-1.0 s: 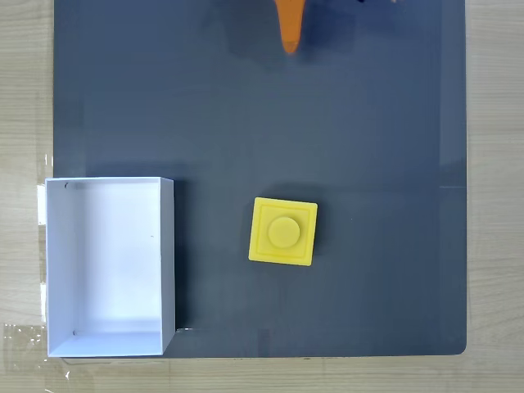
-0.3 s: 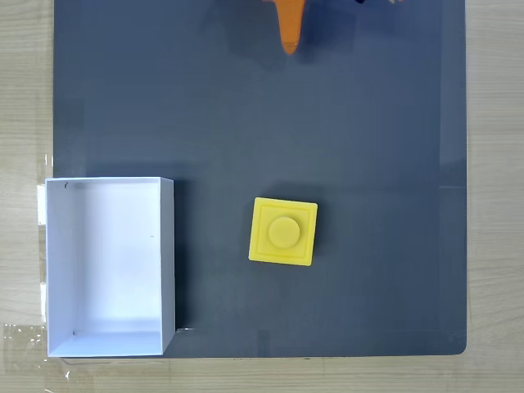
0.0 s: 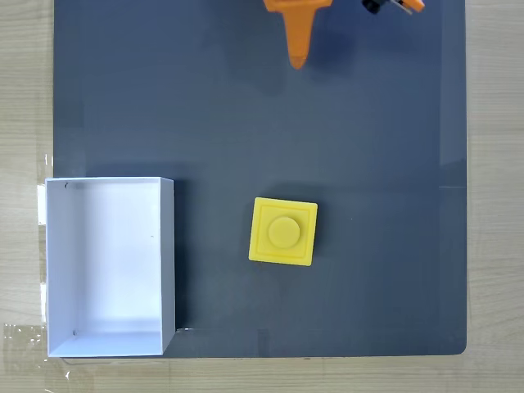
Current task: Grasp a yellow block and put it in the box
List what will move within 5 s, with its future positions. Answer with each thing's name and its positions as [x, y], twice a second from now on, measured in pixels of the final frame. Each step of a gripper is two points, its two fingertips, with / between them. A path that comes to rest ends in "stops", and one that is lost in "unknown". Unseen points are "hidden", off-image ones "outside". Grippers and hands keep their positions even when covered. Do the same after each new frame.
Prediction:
yellow block: [283, 231] [283, 231] [283, 231] [283, 231] [284, 232] [285, 233] [258, 239] [191, 251] [124, 263] [103, 273] [114, 283]
gripper: [295, 69]/[295, 70] [318, 140]/[320, 144] [267, 176]/[275, 272] [261, 177]/[267, 261] [282, 198]/[294, 275] [283, 215]/[287, 254] [291, 274]/[299, 324] [76, 284]/[37, 341] [89, 258]/[60, 303] [125, 255]/[109, 298] [116, 250]/[82, 328]

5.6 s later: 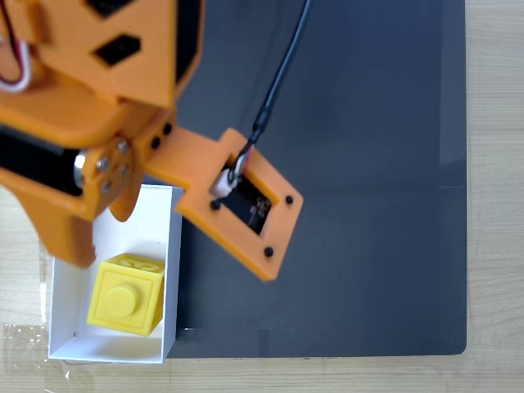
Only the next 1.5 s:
gripper: [122, 202]/[108, 226] [274, 49]/[274, 51] [269, 42]/[270, 44] [270, 41]/[271, 43]

